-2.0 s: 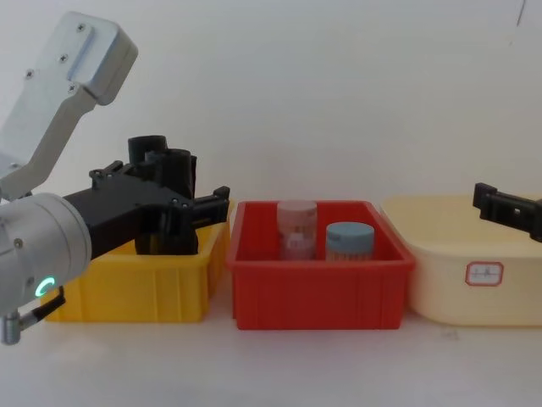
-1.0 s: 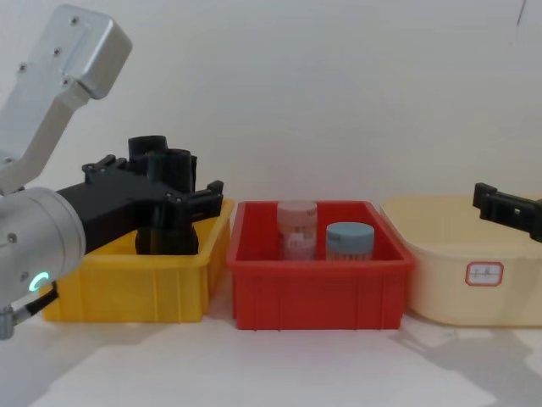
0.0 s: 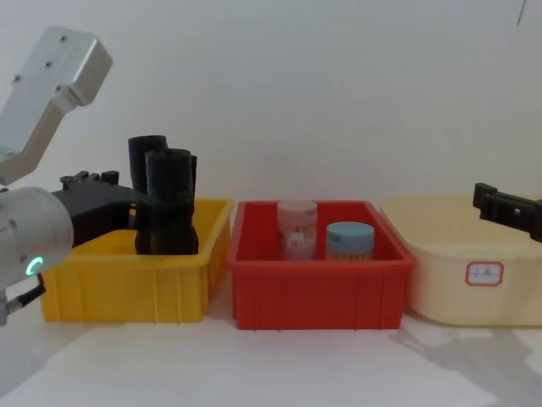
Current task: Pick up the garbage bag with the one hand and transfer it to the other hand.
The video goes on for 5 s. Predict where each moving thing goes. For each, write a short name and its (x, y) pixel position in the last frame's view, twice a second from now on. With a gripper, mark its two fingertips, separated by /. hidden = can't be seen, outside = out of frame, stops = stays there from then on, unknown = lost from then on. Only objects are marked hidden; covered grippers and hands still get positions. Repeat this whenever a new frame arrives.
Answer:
black garbage bag roll: (174, 218) (173, 218) (172, 217) (183, 175) (197, 122) (261, 101) (338, 88) (406, 88) (436, 99) (445, 101) (447, 102)
robot's left gripper: (118, 174)/(186, 196) (134, 173)/(199, 190) (158, 178)/(205, 188) (167, 162)/(197, 168) (189, 78)/(214, 83) (257, 26)/(281, 32) (341, 16)/(365, 23) (422, 34)/(446, 40) (452, 43)/(476, 49) (461, 45)/(485, 51) (463, 46)/(487, 52)
robot's right gripper: (476, 198)/outside (476, 198)/outside (476, 198)/outside (476, 198)/outside (476, 198)/outside (476, 198)/outside (476, 198)/outside (476, 198)/outside (467, 185)/outside (426, 168)/(502, 155) (401, 160)/(475, 147)

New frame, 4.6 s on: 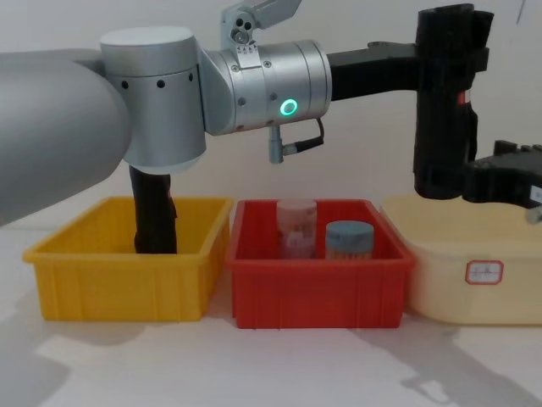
black garbage bag roll: (446, 102) (448, 102) (448, 103) (447, 103) (452, 106) (467, 111) hidden hidden hidden hidden hidden
robot's left gripper: (462, 45)/(486, 51) (463, 46)/(487, 52) (464, 46)/(488, 52) (464, 46)/(488, 52) (464, 46)/(489, 52) (452, 42)/(505, 56) (447, 42)/(509, 57) (445, 42)/(508, 58) (386, 28)/(449, 41) (287, 23)/(350, 34) (207, 36)/(271, 46)
robot's right gripper: (417, 165)/(493, 152) (399, 157)/(471, 145) (391, 153)/(460, 142) (397, 160)/(443, 155) (404, 162)/(442, 159) (418, 158)/(456, 157) (474, 158)/(513, 159) outside outside outside (536, 135)/outside

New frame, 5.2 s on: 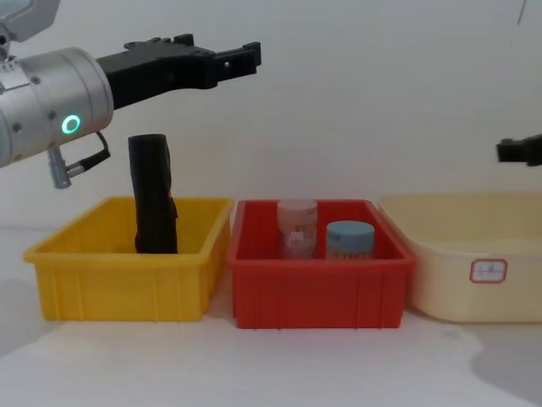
robot's left gripper: (193, 37)/(257, 48) (178, 39)/(243, 50) (173, 40)/(238, 51) stops
robot's right gripper: (506, 149)/outside (438, 176)/(506, 156) (363, 200)/(426, 188) (312, 217)/(372, 212) (307, 218)/(367, 216) (307, 219)/(365, 217) (304, 224)/(361, 220) (308, 221)/(364, 217) (315, 213)/(370, 210) (317, 201)/(372, 199) (312, 211)/(366, 208)

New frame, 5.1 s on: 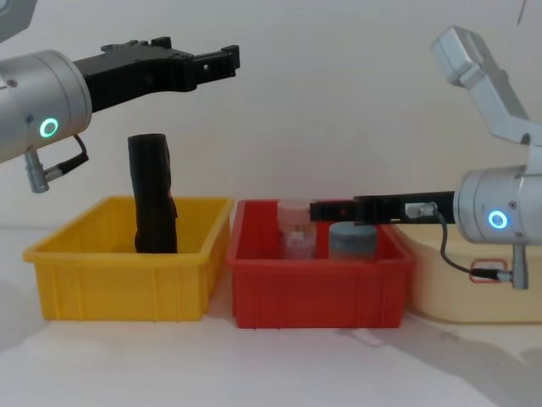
toothpick jar with blue lid: (352, 256) (352, 256) (352, 256) (352, 256) (352, 256) (352, 256) (350, 256) (349, 256) (351, 250) (353, 243) (369, 238)
robot's right gripper: (311, 214)/(366, 211) (310, 222)/(364, 219) (310, 222)/(364, 220) (314, 212)/(367, 211) (314, 205)/(367, 204) (313, 216)/(366, 214) (320, 220)/(373, 218) (317, 229)/(369, 225) (320, 237)/(359, 232) (324, 239)/(359, 234) (339, 195)/(375, 192)

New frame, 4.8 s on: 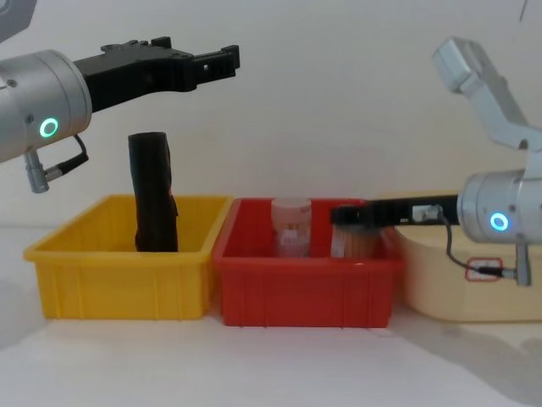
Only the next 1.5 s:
toothpick jar with blue lid: (354, 239) (393, 237) (431, 235) (470, 232)
red plastic bin: (306, 263) (310, 264) (315, 265) (319, 266)
robot's right gripper: (331, 220)/(367, 215) (360, 156)/(396, 154) (427, 109)/(465, 109) (478, 119)/(529, 117)

